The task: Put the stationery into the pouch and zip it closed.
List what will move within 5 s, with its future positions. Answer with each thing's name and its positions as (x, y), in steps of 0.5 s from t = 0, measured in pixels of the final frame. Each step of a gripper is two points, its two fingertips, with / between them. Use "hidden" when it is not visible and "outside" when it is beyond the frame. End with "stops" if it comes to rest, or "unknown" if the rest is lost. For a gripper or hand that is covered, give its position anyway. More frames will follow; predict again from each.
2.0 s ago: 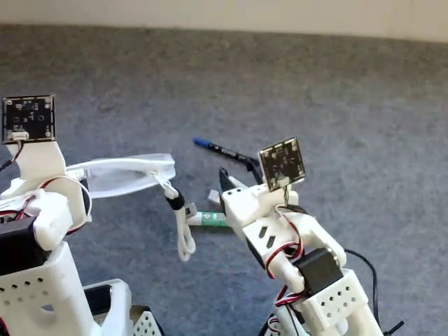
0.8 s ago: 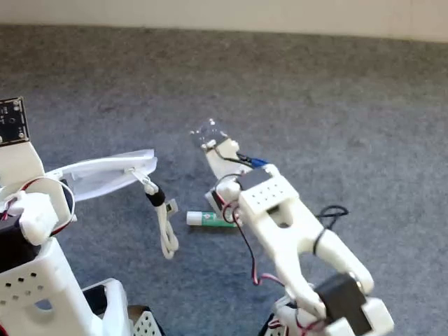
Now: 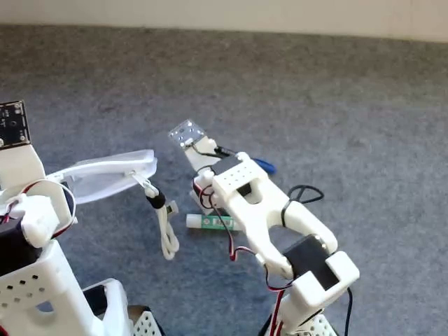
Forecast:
translucent white zipper pouch: (102, 177) (102, 177) (102, 177) (103, 177) (107, 177) (110, 177) stops
pale purple eraser: hidden hidden hidden (212, 185) (205, 198) (199, 212) (197, 215) (197, 197) (180, 185) (170, 196) (151, 191)
left gripper: (60, 186)/(59, 178) (60, 186)/(59, 178) (60, 186)/(59, 178) (61, 186)/(60, 178) (66, 185)/(65, 177) (70, 184)/(69, 176) stops
right gripper: (217, 209)/(235, 191) (214, 202)/(231, 186) (210, 196)/(226, 180) (205, 193)/(221, 178) (196, 204)/(212, 189) (186, 215)/(204, 199) (182, 216)/(202, 200) (180, 201)/(204, 182) (164, 189)/(187, 171) (153, 198)/(174, 180) (135, 193)/(153, 175)

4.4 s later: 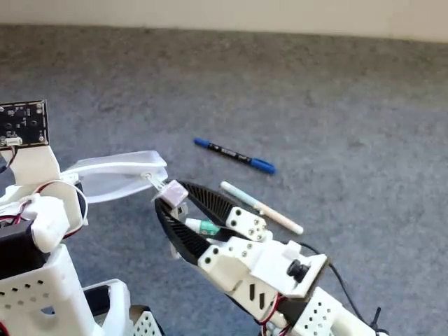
translucent white zipper pouch: (113, 177) (113, 177) (113, 178) (113, 178) (114, 179) (116, 178) (117, 175) (116, 171) stops
pale purple eraser: (174, 197) (155, 192) (136, 187) (118, 182) (115, 186) (102, 185) (103, 181) (99, 175) (97, 170) hidden hidden
right gripper: (157, 200)/(178, 181) (138, 194)/(157, 176) (120, 188)/(136, 171) (102, 182)/(114, 166) (102, 193)/(114, 172) (100, 210)/(109, 192) (105, 211)/(108, 208) (109, 200)/(113, 196) (114, 191)/(118, 187) (119, 192)/(122, 187) (130, 196)/(133, 191)

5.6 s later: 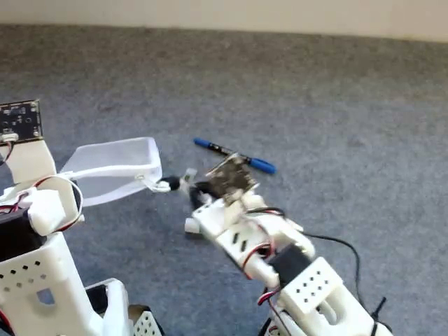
translucent white zipper pouch: (110, 171) (90, 175) (88, 175) (87, 175) (86, 175) (88, 174) (100, 168) (123, 166) (130, 160) stops
pale purple eraser: hidden hidden hidden hidden hidden hidden (97, 170) (126, 172) (134, 171) stops
green and white glue stick: (213, 229) (213, 229) (205, 225) (197, 221) (190, 218) hidden (209, 201) (212, 186) (215, 158) (169, 152) (134, 144)
left gripper: (68, 182)/(66, 174) (48, 188)/(46, 180) (47, 188)/(45, 180) (46, 188)/(44, 180) (46, 188)/(44, 180) (49, 187)/(47, 179) (64, 175)/(63, 167) (85, 165)/(85, 157) (91, 154)/(91, 146) stops
right gripper: (191, 189)/(197, 184) (206, 198)/(225, 186) (202, 209)/(218, 196) (199, 220)/(211, 207) (195, 225)/(205, 212) (192, 211)/(206, 199) (188, 196)/(206, 184) (193, 177)/(213, 168) (198, 151)/(224, 143) (150, 147)/(180, 135) (116, 139)/(143, 125)

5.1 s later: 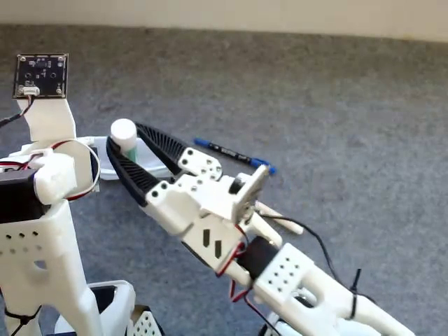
translucent white zipper pouch: (130, 158) (130, 158) (130, 159) (130, 161) (130, 162) (130, 161) (123, 160) (111, 158) stops
green and white glue stick: (127, 142) (130, 148) (133, 155) (135, 162) (133, 168) (124, 169) (110, 167) (94, 167) stops
left gripper: (90, 152)/(90, 144) (90, 152)/(90, 144) (91, 152)/(91, 145) (92, 153)/(92, 146) (92, 154)/(92, 146) (90, 154)/(90, 146) (79, 155)/(78, 147) (59, 155)/(57, 148) (54, 155)/(53, 148) stops
right gripper: (109, 137)/(135, 123) (112, 144)/(134, 129) (118, 151)/(139, 132) (126, 159)/(150, 133) (139, 165)/(164, 137) (159, 172)/(185, 145) (193, 170)/(219, 149) (225, 168)/(253, 155) (227, 186)/(253, 174) (231, 202)/(253, 188) (236, 206)/(255, 193)

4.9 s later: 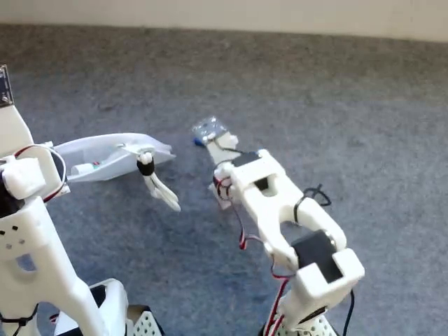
translucent white zipper pouch: (110, 158) (110, 158) (110, 158) (110, 158) (110, 158) (115, 158) (119, 159) stops
green and white glue stick: (92, 168) (92, 168) (92, 168) (92, 168) (92, 168) (99, 166) (104, 166) stops
pastel blue and peach pen: hidden (253, 218) (252, 208) (250, 198) (249, 188) (226, 159) (165, 157) (114, 139) (125, 129) (137, 150) (133, 156)
left gripper: (54, 158)/(53, 150) (54, 158)/(53, 150) (54, 158)/(53, 150) (54, 158)/(53, 150) (54, 158)/(53, 150) (64, 157)/(63, 149) (70, 156)/(69, 148) stops
right gripper: (235, 205)/(255, 191) (239, 208)/(251, 200) (237, 192)/(249, 184) (235, 175)/(246, 168) (232, 159)/(244, 152) (211, 138)/(229, 133) (148, 142)/(168, 132) (93, 124)/(114, 112) (107, 112)/(125, 104) (120, 144)/(136, 128) (136, 143)/(150, 130)

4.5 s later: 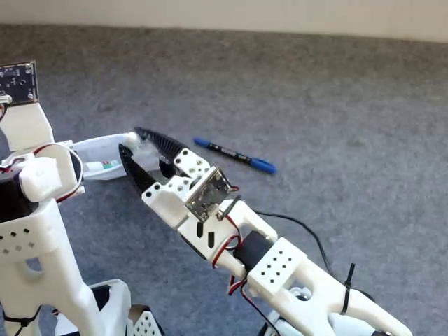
pastel blue and peach pen: (137, 150) (133, 156) (130, 162) (128, 163) (127, 164) (126, 165) (123, 167) (115, 168) stops
black marker with blue caps: (234, 155) hidden hidden hidden (234, 155) (234, 155) (236, 157) (245, 165) (251, 169) (255, 171) hidden
right gripper: (120, 144)/(136, 128) (136, 143)/(150, 130) (151, 142)/(165, 133) (208, 131)/(212, 128) (247, 133)/(254, 130) (245, 158)/(256, 151) (246, 170)/(259, 160) (253, 182)/(263, 174) (260, 175)/(273, 168) (257, 172)/(272, 164) (246, 174)/(262, 163)

